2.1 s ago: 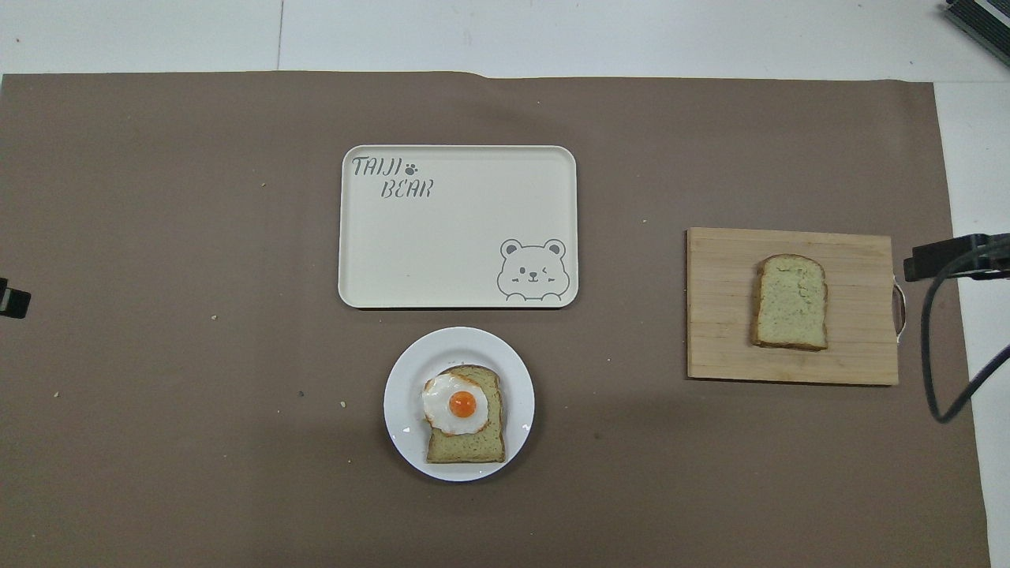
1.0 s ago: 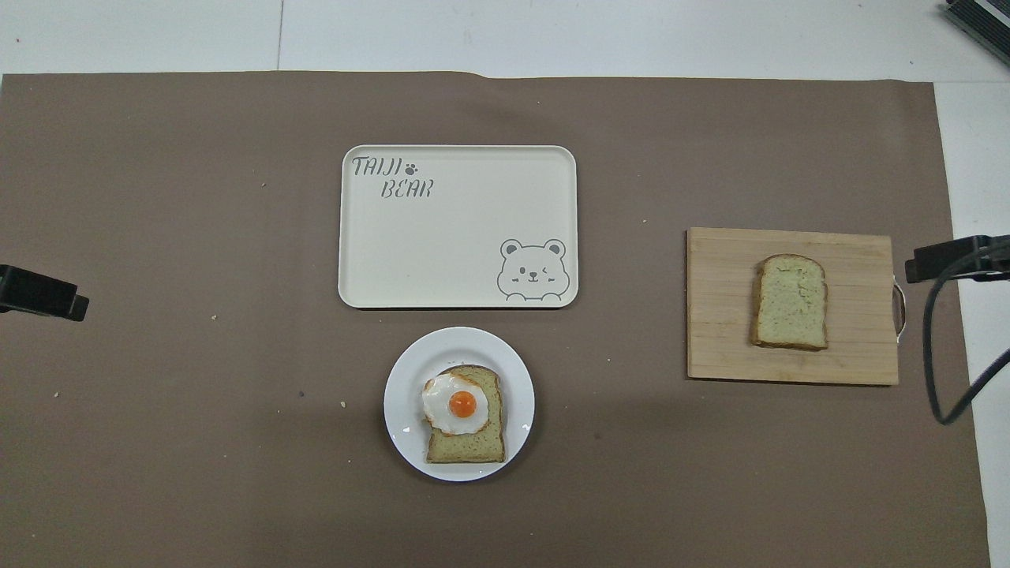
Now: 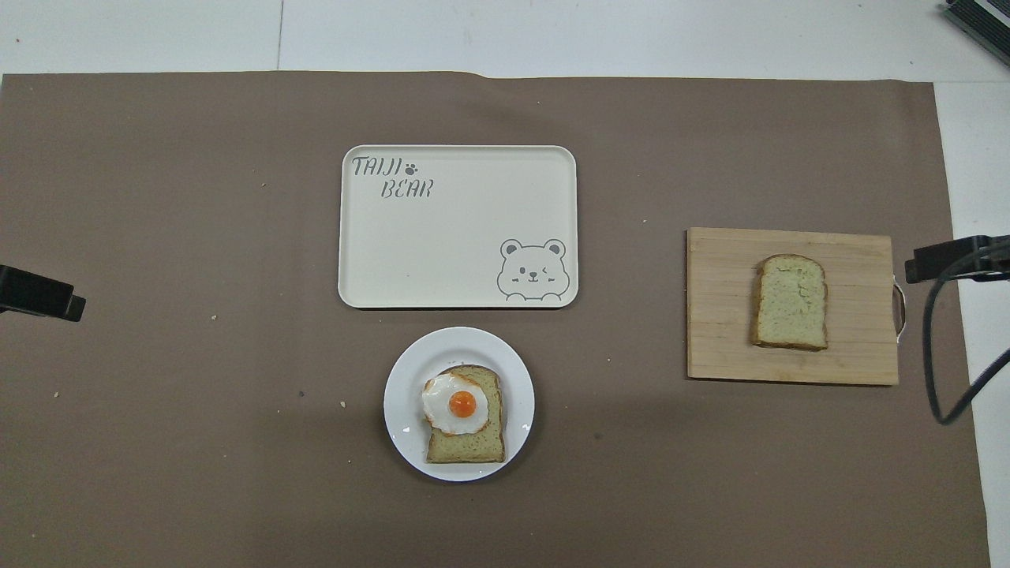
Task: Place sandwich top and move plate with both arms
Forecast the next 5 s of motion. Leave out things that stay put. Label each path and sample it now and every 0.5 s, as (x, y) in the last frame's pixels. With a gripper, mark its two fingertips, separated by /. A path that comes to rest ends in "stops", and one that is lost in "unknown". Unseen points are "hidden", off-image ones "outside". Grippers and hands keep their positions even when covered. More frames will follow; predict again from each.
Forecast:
robot's left gripper: (69, 306)/outside (69, 307)/outside (69, 308)/outside (69, 308)/outside (69, 308)/outside (50, 307)/outside (61, 277)/outside (58, 252)/outside (83, 261)/outside (95, 268)/(4, 256) (96, 269)/(5, 258)
robot's right gripper: (1008, 269)/(915, 271) (1008, 269)/(915, 271) (1008, 269)/(914, 271) (1008, 269)/(914, 271) (1008, 272)/(915, 274) (1005, 272)/(911, 275) (1002, 276)/(909, 278) (971, 271)/(884, 273) (925, 265)/(849, 265) (886, 252)/(821, 253) (856, 264)/(798, 265)

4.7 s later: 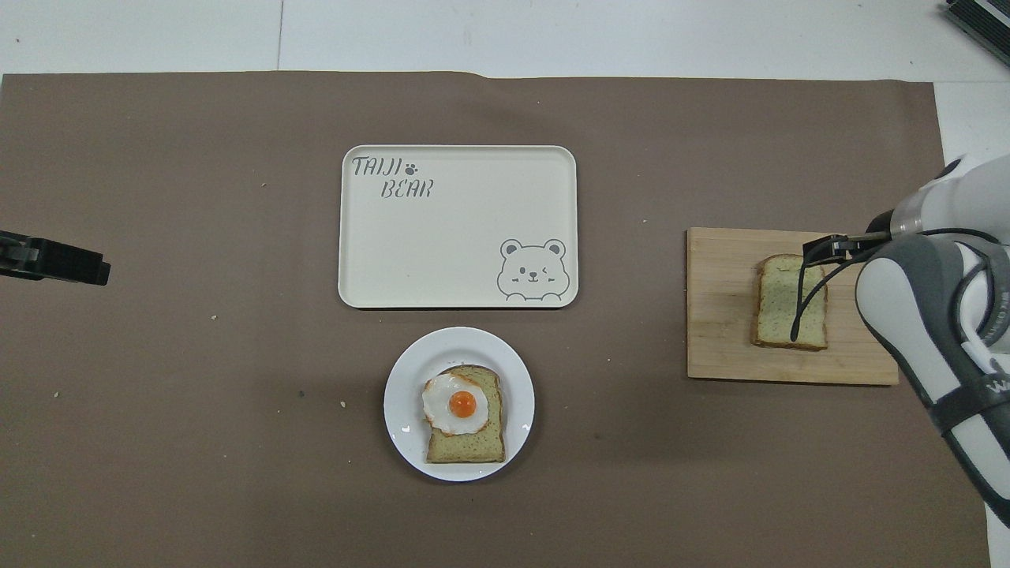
bread slice: (791, 301) (791, 301) (791, 301) (788, 301) (785, 301) (783, 301) (781, 298) (775, 293) (724, 297) (603, 316) (496, 343)
robot's right gripper: (872, 257)/(810, 258) (844, 270)/(790, 271) (837, 283)/(786, 285) (826, 285)/(780, 287) (810, 285)/(799, 285) (808, 284)/(801, 285) (807, 280)/(800, 280) (806, 273)/(799, 273) (740, 280)/(734, 279) (620, 294)/(613, 293) (526, 322)/(519, 321)

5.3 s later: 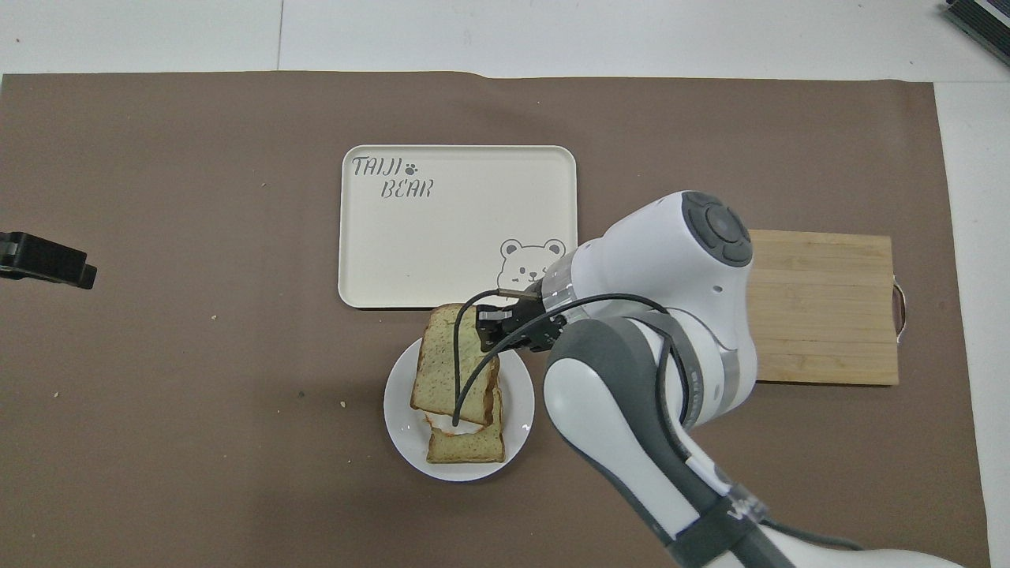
bread slice: (456, 364) (454, 386) (452, 407) (453, 393) stops
robot's left gripper: (82, 273)/outside (81, 273)/outside (81, 273)/outside (81, 273)/outside (81, 273)/outside (81, 273)/outside (85, 273)/outside (83, 283)/outside (145, 316)/(68, 305) (278, 346)/(221, 338) (351, 372)/(322, 365)
robot's right gripper: (480, 358)/(472, 357) (482, 383)/(473, 383) (484, 383)/(476, 383) (490, 373)/(479, 373) (546, 333)/(491, 342) (631, 279)/(571, 288) (700, 250)/(635, 256) (792, 262)/(716, 263) (895, 265)/(814, 254) (989, 275)/(900, 271) (982, 273)/(892, 273)

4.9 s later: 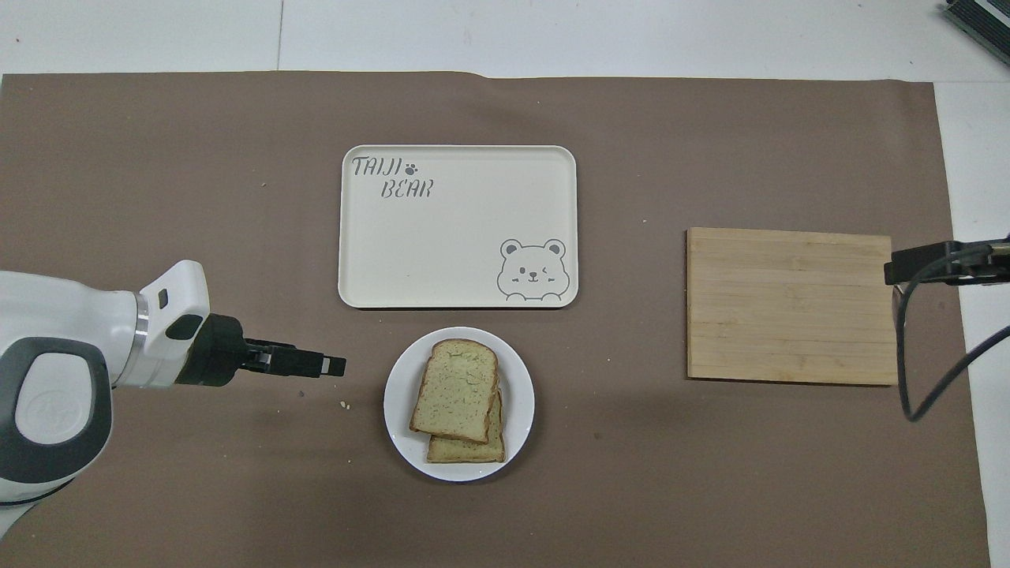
bread slice: (454, 391) (454, 391) (454, 391) (454, 391) (454, 391) (454, 390) (439, 388) (419, 336) (408, 282) (420, 229) (435, 207)
round white plate: (459, 404) (459, 404) (459, 404) (459, 404) (459, 404) (461, 404) (457, 398) (440, 345) (428, 292) (439, 240) (453, 218)
bread slice: (466, 415) (466, 415) (466, 415) (466, 415) (466, 415) (467, 416) (464, 411) (447, 359) (437, 306) (448, 253) (462, 231)
fried egg: hidden hidden hidden hidden hidden hidden (450, 398) (433, 346) (423, 293) (434, 240) (448, 218)
robot's left gripper: (340, 363)/(306, 357) (373, 383)/(356, 377) (387, 386)/(375, 381) (392, 395)/(387, 394) (396, 399)/(392, 399) (401, 400)/(400, 400) (398, 397)/(397, 397) (372, 344)/(372, 344) (366, 276)/(366, 277) (386, 222)/(386, 223) (395, 221)/(394, 221)
robot's right gripper: (984, 273)/(893, 273) (981, 274)/(891, 273) (996, 287)/(904, 287) outside/(922, 283) stops

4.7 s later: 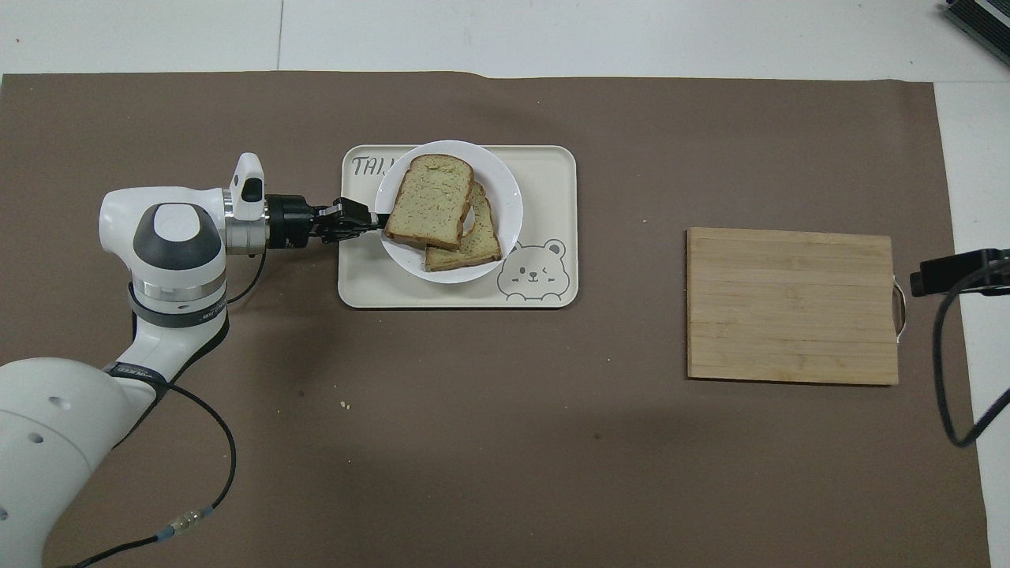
robot's left gripper: (392, 218)/(391, 218) (399, 228)/(398, 229) (395, 225)/(382, 235) (320, 212)/(291, 216) (190, 221)/(129, 207) (84, 231)/(2, 212) (53, 251)/outside (62, 259)/outside (59, 265)/outside (53, 270)/outside (46, 269)/outside

